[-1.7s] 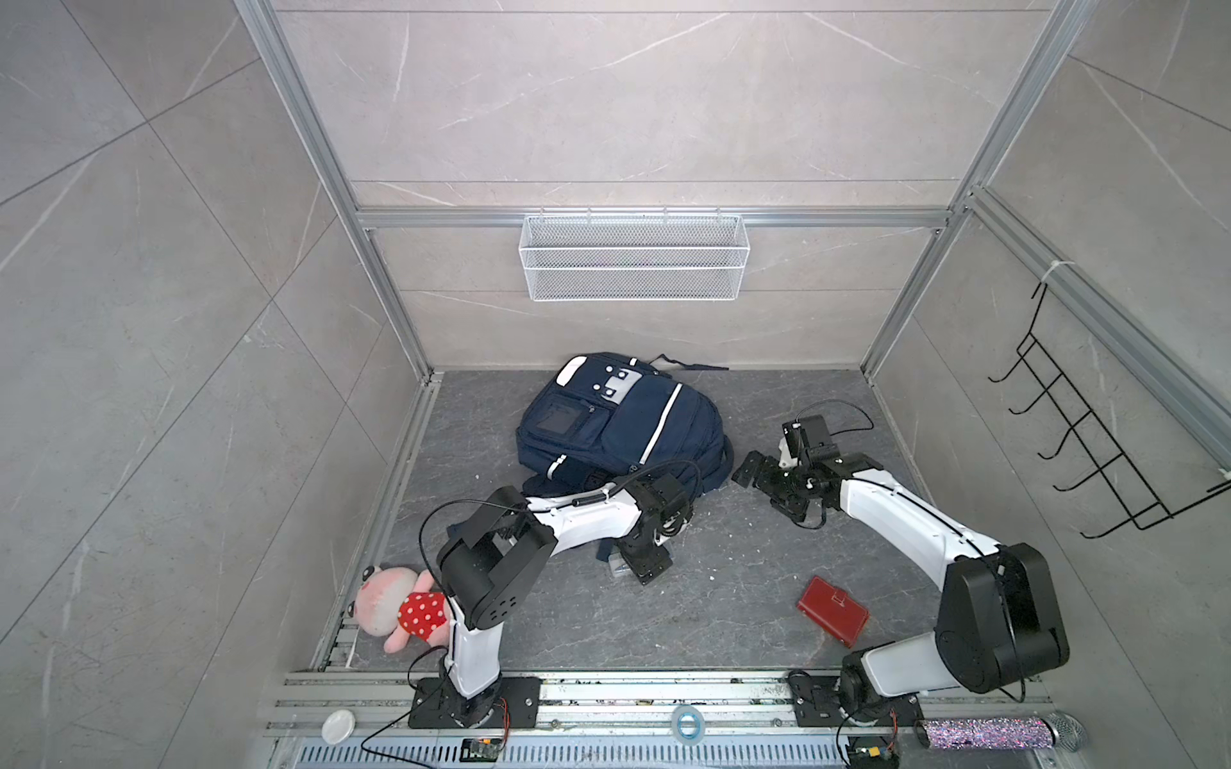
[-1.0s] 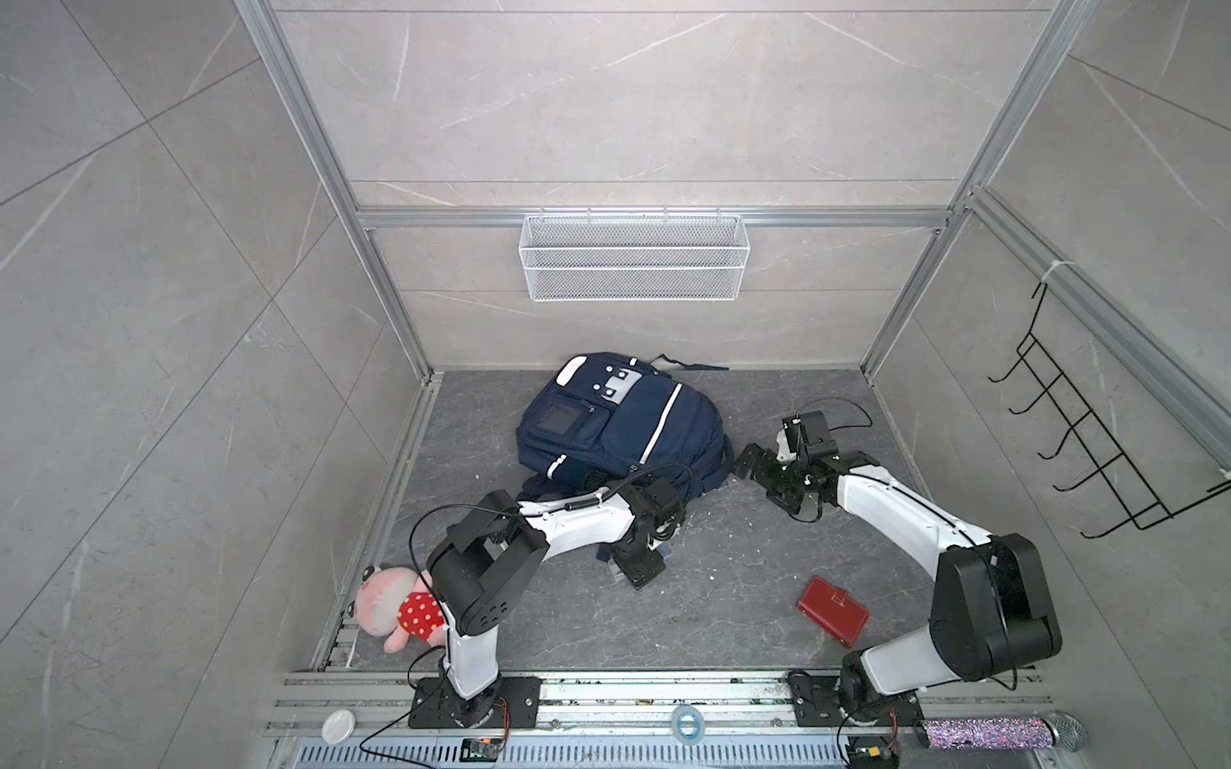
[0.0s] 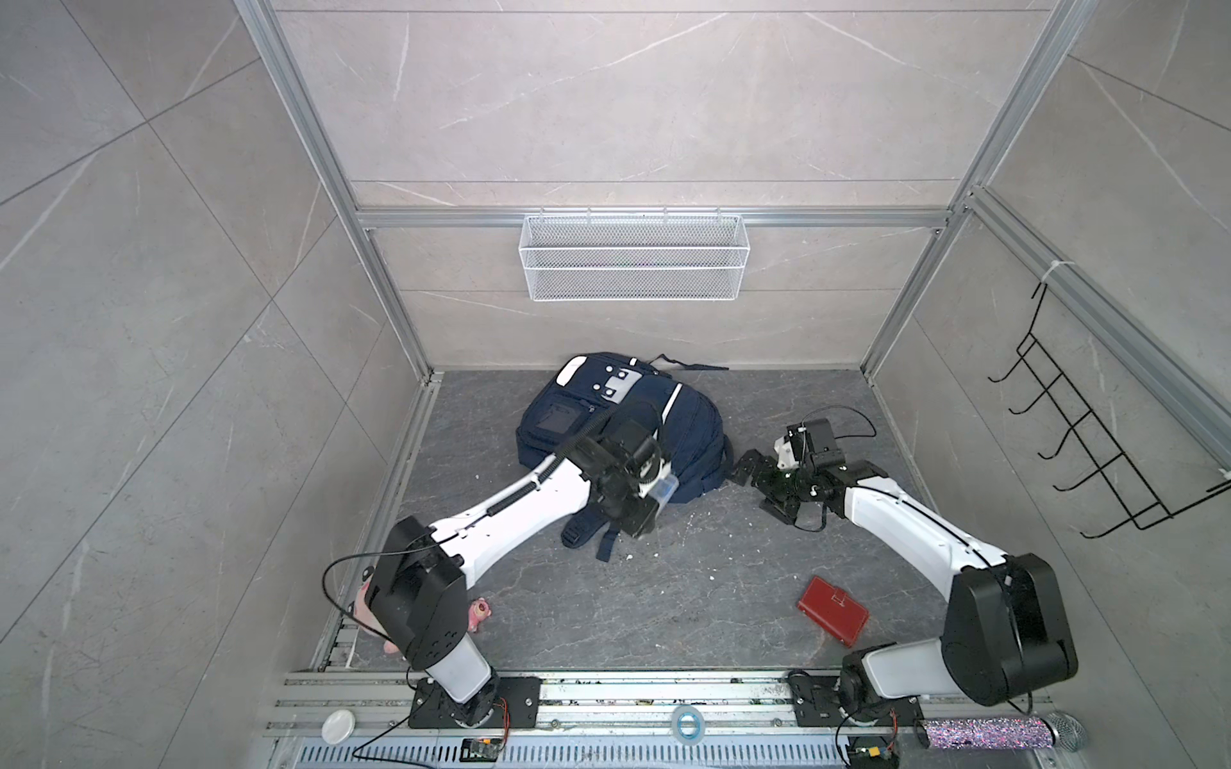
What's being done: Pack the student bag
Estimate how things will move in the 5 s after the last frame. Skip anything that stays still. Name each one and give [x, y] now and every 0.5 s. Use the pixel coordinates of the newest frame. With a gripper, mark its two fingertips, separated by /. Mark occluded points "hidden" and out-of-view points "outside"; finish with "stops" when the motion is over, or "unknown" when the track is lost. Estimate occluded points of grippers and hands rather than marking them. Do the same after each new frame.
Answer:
clear plastic pencil case: [660, 492] [657, 462] [654, 432] [652, 409] [656, 410] [679, 417] [706, 433] [734, 450] [740, 453] [716, 436] hidden
robot's left gripper: [631, 520]/[647, 531] [635, 441]/[652, 445] [636, 443]/[653, 445] [638, 442]/[655, 444] [637, 443]/[654, 445] [630, 444]/[667, 446] [644, 447]/[672, 449] [665, 446]/[671, 447] [672, 437]/[672, 437] [668, 417]/[668, 417] [672, 418]/[672, 418]
robot's right gripper: [725, 476]/[758, 503] [672, 424]/[696, 443] [649, 421]/[665, 436] [651, 420]/[657, 426] [650, 422]/[653, 425] [702, 413]/[706, 417] [746, 430]/[751, 433] [752, 451]/[756, 455] [753, 459]/[758, 463] [724, 436]/[728, 440] [677, 419]/[680, 423]

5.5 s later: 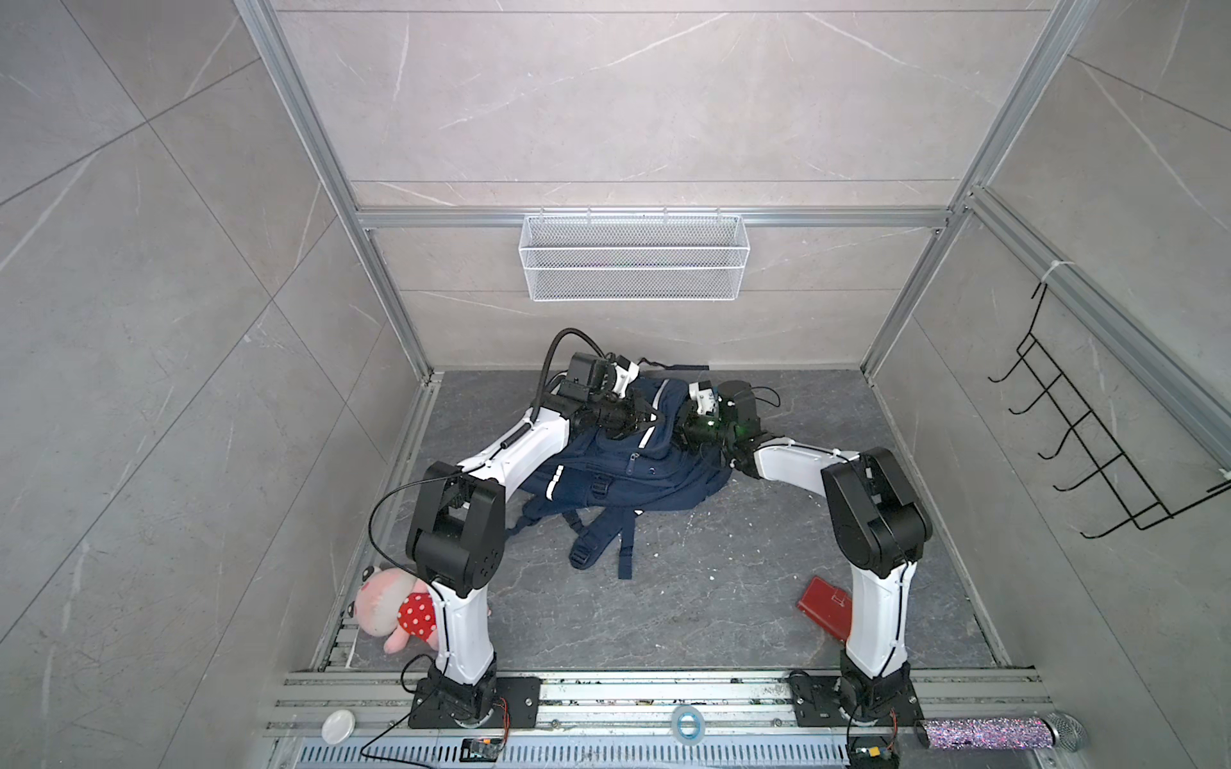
navy blue backpack: [625, 442] [627, 444] [623, 442] [619, 440] [619, 440] [619, 440] [619, 440] [614, 439] [601, 434] stops
red wallet: [833, 608] [833, 608] [833, 608] [833, 608] [833, 609] [825, 600] [790, 557] [717, 467] [668, 434] [650, 424] [652, 429]
robot's left gripper: [665, 419]/[665, 419] [649, 414]/[649, 414] [645, 439]/[655, 438] [694, 468]/[723, 493] [704, 497]/[732, 522] [699, 483]/[728, 506] [679, 470]/[704, 480] [663, 452]/[696, 454] [610, 433]/[632, 424] [624, 421]/[642, 413] [624, 429]/[638, 420]
robot's right gripper: [647, 418]/[652, 427] [660, 412]/[682, 435] [729, 453]/[771, 475] [801, 542]/[849, 573] [805, 569]/[847, 606] [824, 588]/[841, 604] [785, 539]/[792, 547] [702, 433]/[706, 438] [644, 399]/[659, 417] [635, 393]/[653, 416] [635, 396]/[655, 421]

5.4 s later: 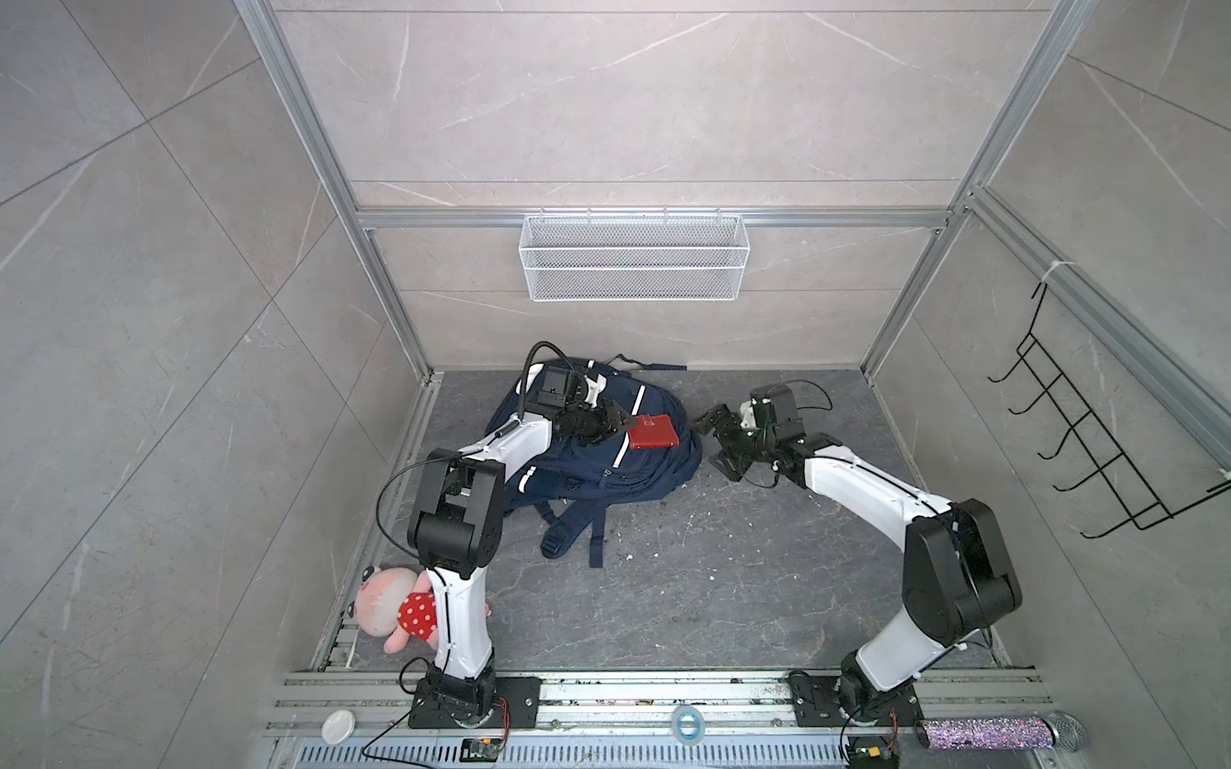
navy blue backpack: [594, 433] [594, 433] [594, 431] [596, 431] [597, 431] [599, 431] [603, 432] [611, 440] stops
red wallet: [654, 433] [656, 431] [660, 406] [658, 406] [662, 409] [690, 416] [699, 419] [684, 417] hidden hidden hidden
robot's left gripper: [625, 430]/[637, 424] [632, 431]/[633, 431] [636, 407]/[636, 406] [634, 407]/[634, 406] [630, 415]/[636, 402] [617, 424]/[636, 411] [650, 428]/[652, 427] [649, 414]/[649, 414] [650, 413]/[650, 413] [641, 411]/[641, 411] [630, 424]/[643, 412]
robot's right gripper: [687, 426]/[707, 457] [668, 430]/[683, 459] [666, 415]/[674, 443] [656, 401]/[657, 412] [659, 409]/[660, 411] [692, 422]/[693, 424] [712, 423]/[714, 424] [690, 418]/[691, 419] [639, 416]/[639, 417] [646, 415]/[669, 433] [682, 422]/[715, 437]

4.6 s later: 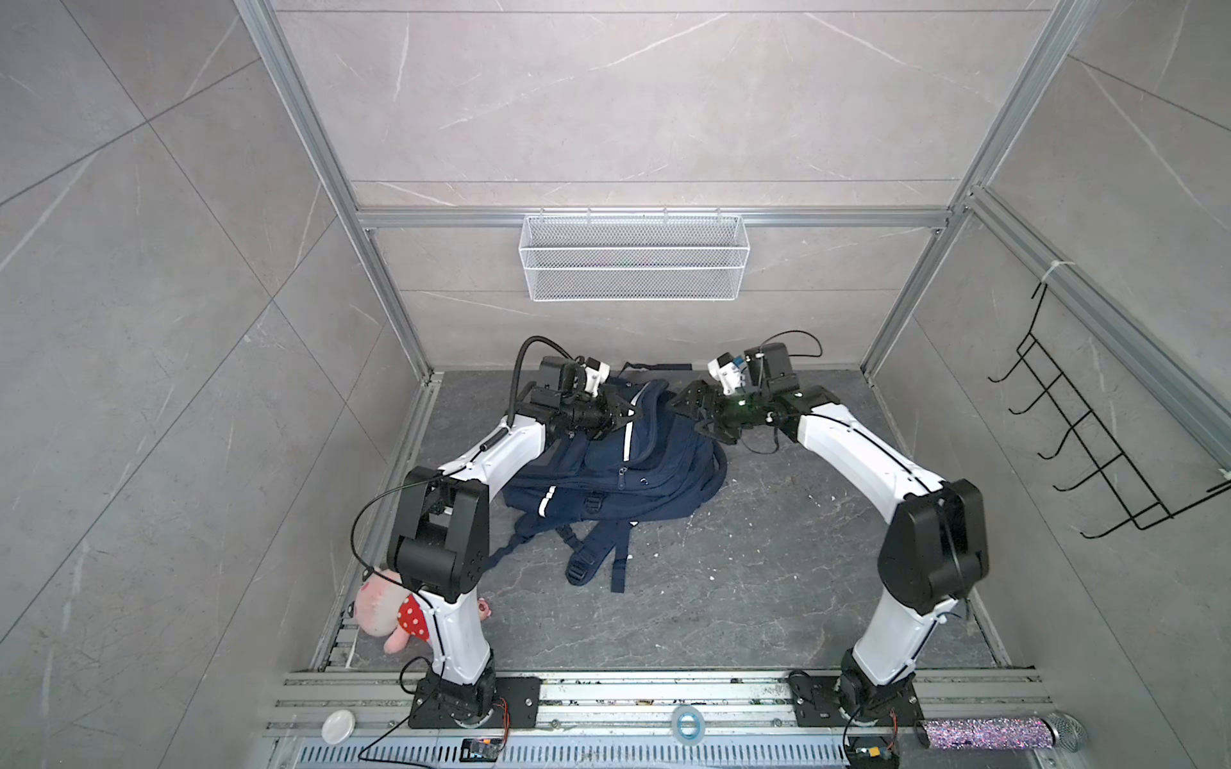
robot's left gripper: [640, 413]/[640, 413] [617, 432]/[634, 417] [578, 463]/[594, 445] [596, 463]/[605, 452] [602, 464]/[608, 456] [604, 466]/[610, 459] [603, 471]/[615, 457] [605, 464]/[609, 460] [607, 466]/[607, 466] [618, 473]/[632, 462] [630, 482]/[643, 471]
robot's right gripper: [666, 410]/[692, 427] [665, 436]/[700, 446] [622, 491]/[652, 486] [620, 500]/[642, 496] [632, 497]/[642, 496] [636, 498]/[644, 497] [638, 497]/[643, 496] [658, 495]/[658, 495] [680, 493]/[681, 493] [698, 489]/[699, 489] [667, 505]/[667, 505]

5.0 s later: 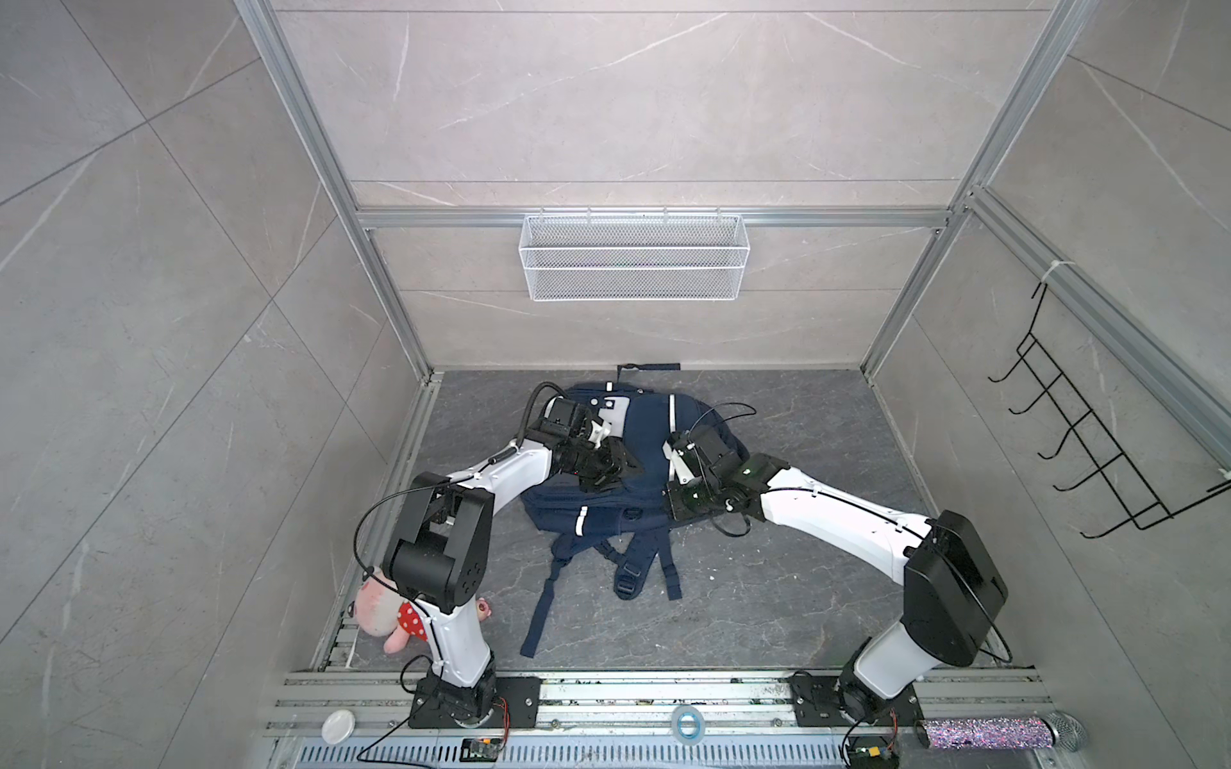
robot's left gripper: [630, 482]/[643, 471] [631, 479]/[631, 479] [619, 478]/[619, 478] [620, 474]/[621, 474] [622, 473]/[622, 473] [620, 469]/[620, 468] [618, 467]/[619, 467] [616, 466]/[617, 466] [615, 468]/[615, 468] [613, 471]/[615, 470] [582, 492]/[612, 476]
robot's right gripper: [666, 505]/[666, 505] [678, 511]/[678, 511] [709, 487]/[717, 486] [659, 517]/[680, 506] [662, 514]/[678, 505] [650, 511]/[668, 502] [652, 503]/[663, 499] [654, 499]/[659, 498] [675, 491]/[676, 491] [688, 481]/[690, 480] [657, 494]/[658, 493]

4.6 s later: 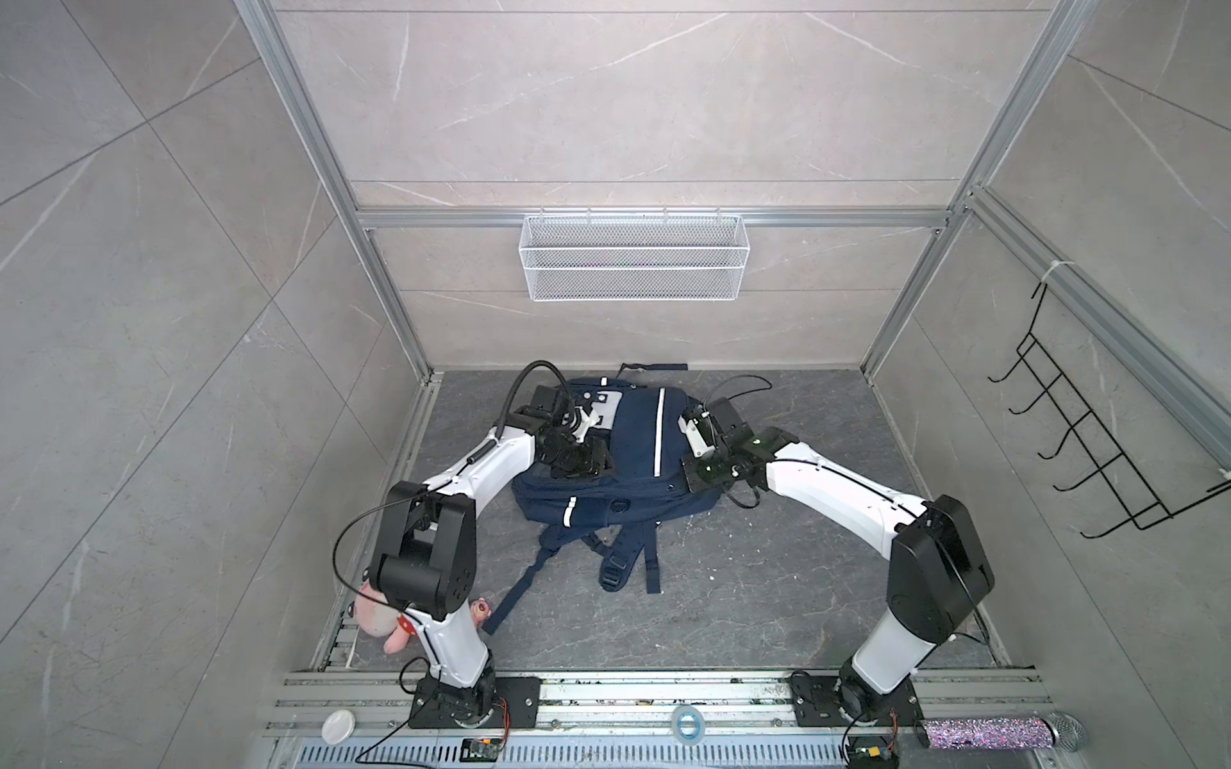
navy blue backpack: [615, 452] [608, 457] [614, 466] [650, 483] [655, 483] [646, 472] [637, 465] stops
robot's left gripper: [598, 472]/[615, 470] [585, 503]/[612, 486] [602, 502]/[602, 502] [614, 492]/[615, 491] [593, 488]/[594, 488] [569, 437]/[595, 427] [588, 493]/[607, 476] [600, 477]/[600, 477] [599, 474]/[599, 474] [593, 483]/[605, 473] [529, 458]/[550, 435]
robot's right gripper: [685, 476]/[687, 476] [650, 500]/[651, 499] [636, 515]/[638, 514] [668, 525]/[669, 525] [714, 514]/[716, 514] [686, 519]/[687, 518] [635, 516]/[636, 515] [644, 518]/[646, 517] [681, 492]/[682, 492] [682, 483]/[699, 479] [741, 469]/[773, 482]

